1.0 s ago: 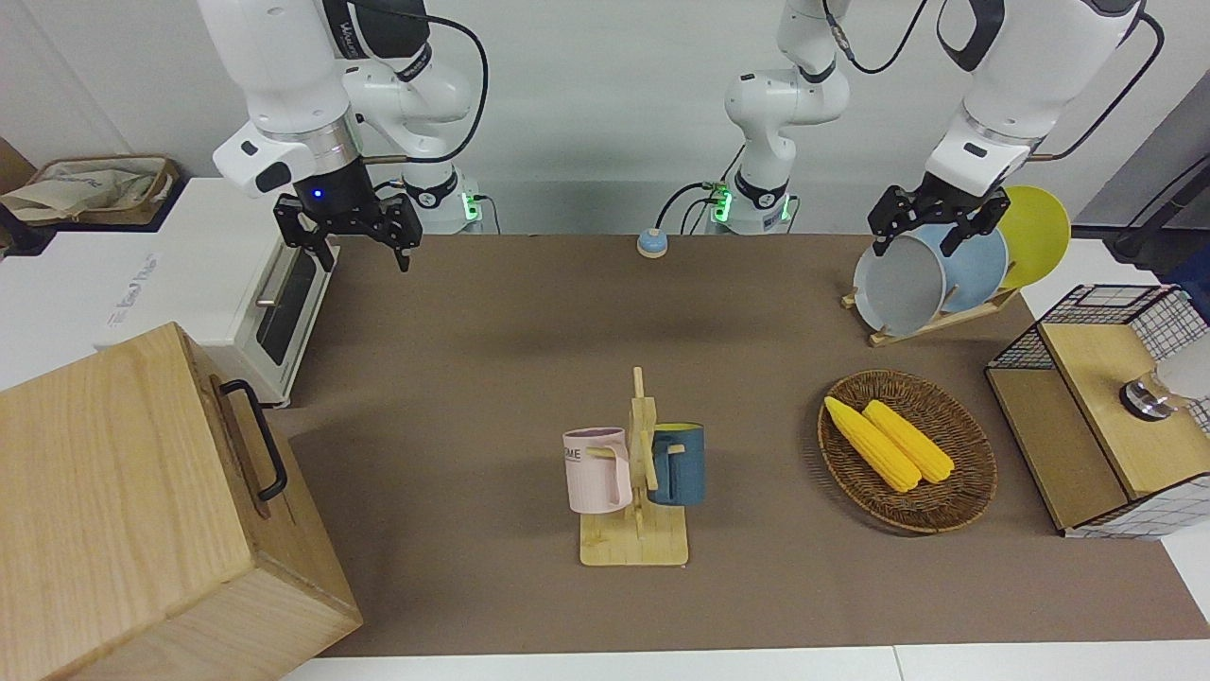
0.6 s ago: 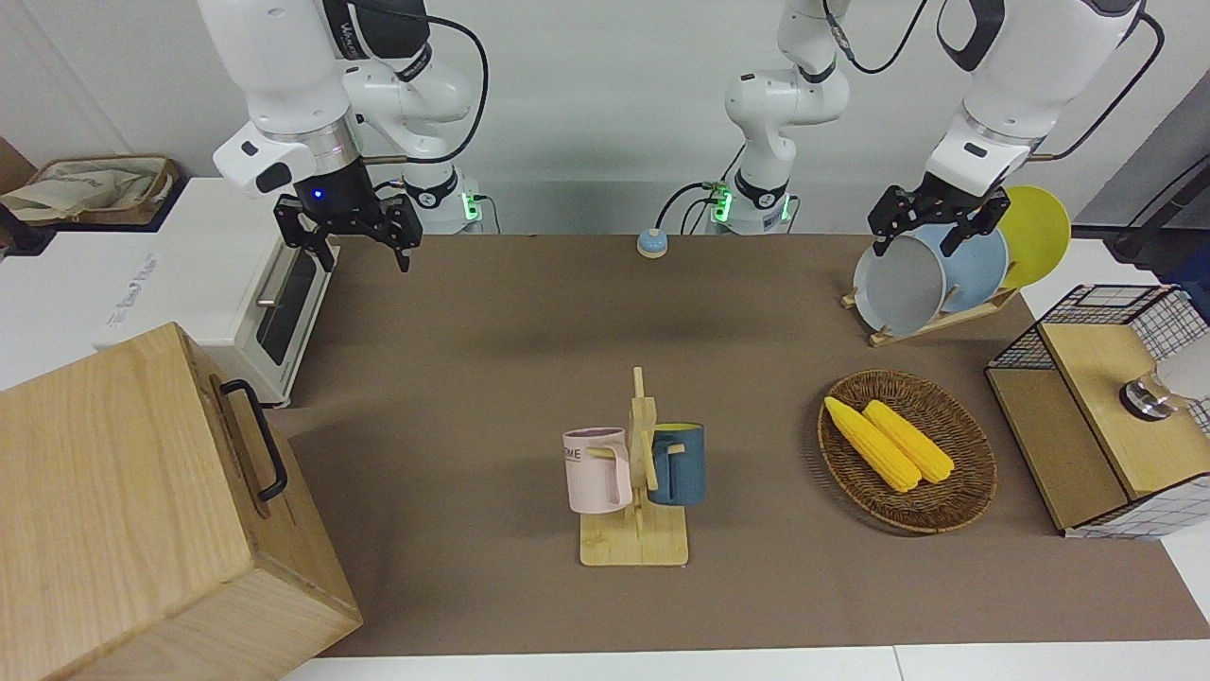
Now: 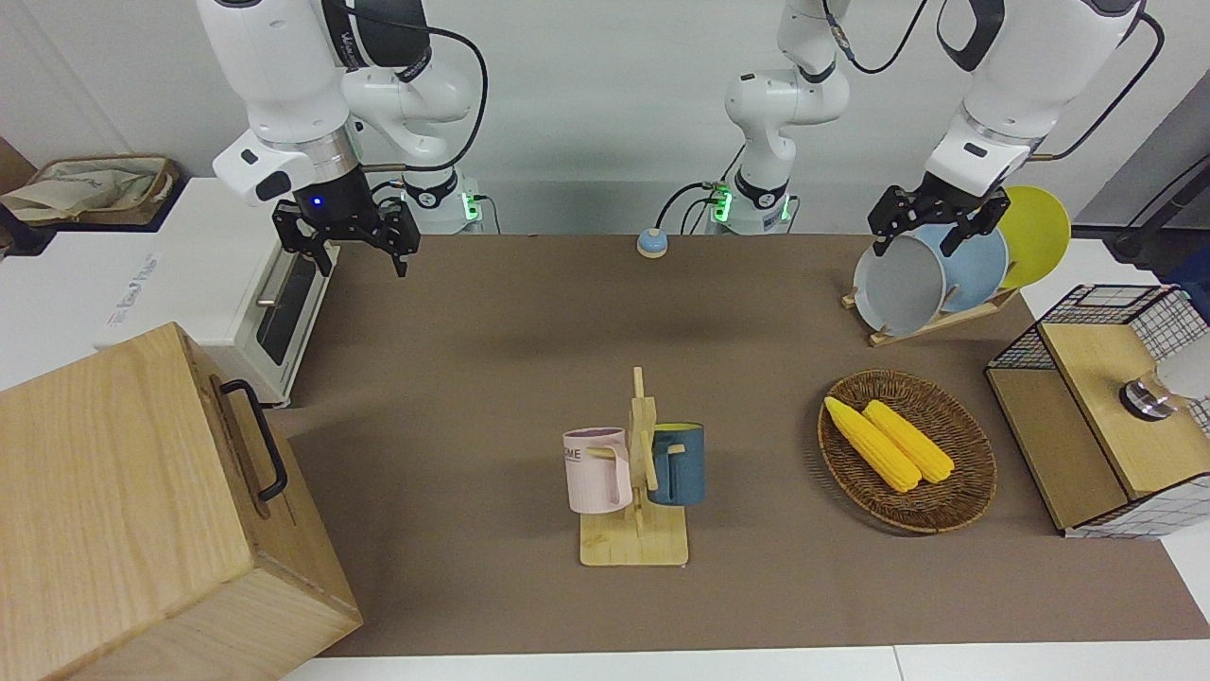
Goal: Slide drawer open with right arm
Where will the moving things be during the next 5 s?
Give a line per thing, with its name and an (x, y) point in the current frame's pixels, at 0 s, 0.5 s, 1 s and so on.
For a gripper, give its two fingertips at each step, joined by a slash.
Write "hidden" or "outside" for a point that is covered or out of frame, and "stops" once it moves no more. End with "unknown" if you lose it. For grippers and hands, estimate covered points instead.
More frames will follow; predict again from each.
wooden drawer with black handle: (144, 507) (144, 507) (144, 507) (144, 507) (144, 507) (144, 507) (144, 507) (144, 507) (144, 507) (152, 504) (202, 480)
left gripper: (325, 276)/(401, 276) (311, 282)/(392, 293) (297, 288)/(374, 312) (308, 311)/(372, 338) (317, 339)/(363, 376) (296, 375)/(331, 419) (279, 392)/(313, 431) (258, 421)/(275, 444) (248, 435)/(258, 450) (256, 432)/(266, 447) (310, 407)/(319, 421)

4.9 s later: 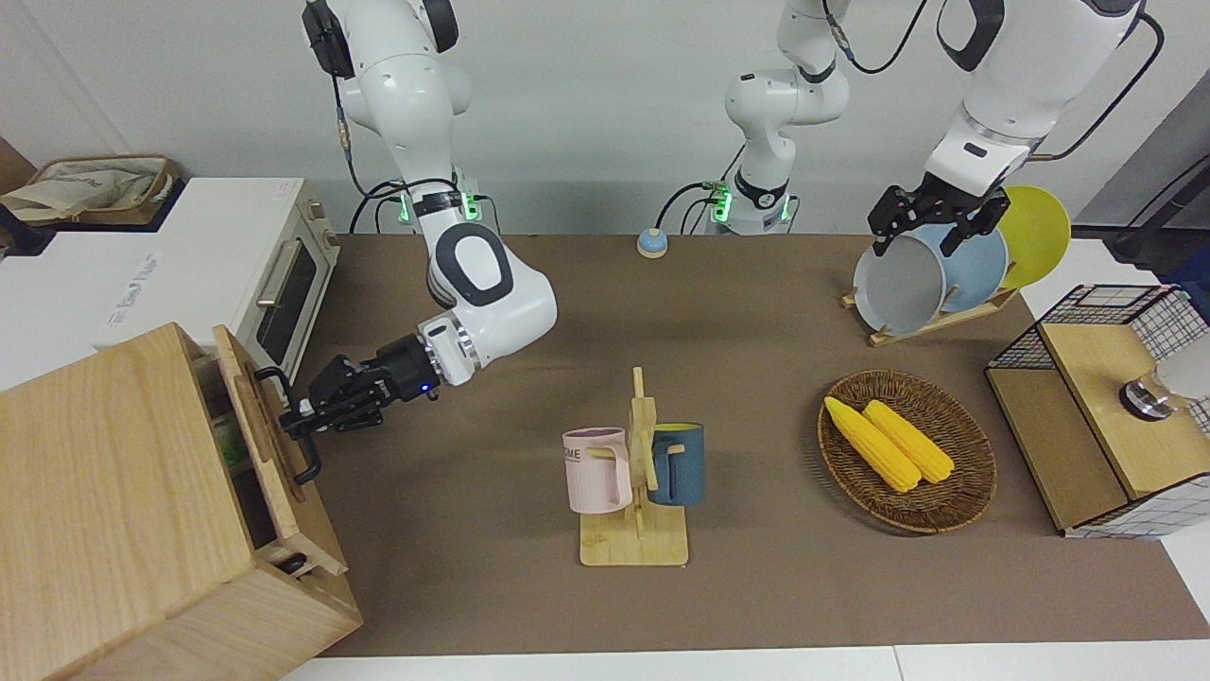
wooden drawer with black handle: (176, 492) (275, 446) (324, 422) (337, 416) stops
small green packet: (231, 443) (335, 395) (388, 371) (401, 365) stops
left gripper: (282, 420)/(291, 435) (390, 370)/(398, 384) (443, 346)/(450, 360) (456, 340)/(464, 353) (461, 336)/(469, 353) (470, 321)/(485, 361) (484, 306)/(511, 342) (498, 291)/(538, 322) (475, 269)/(533, 287) (367, 244)/(447, 241) (314, 252)/(395, 242)

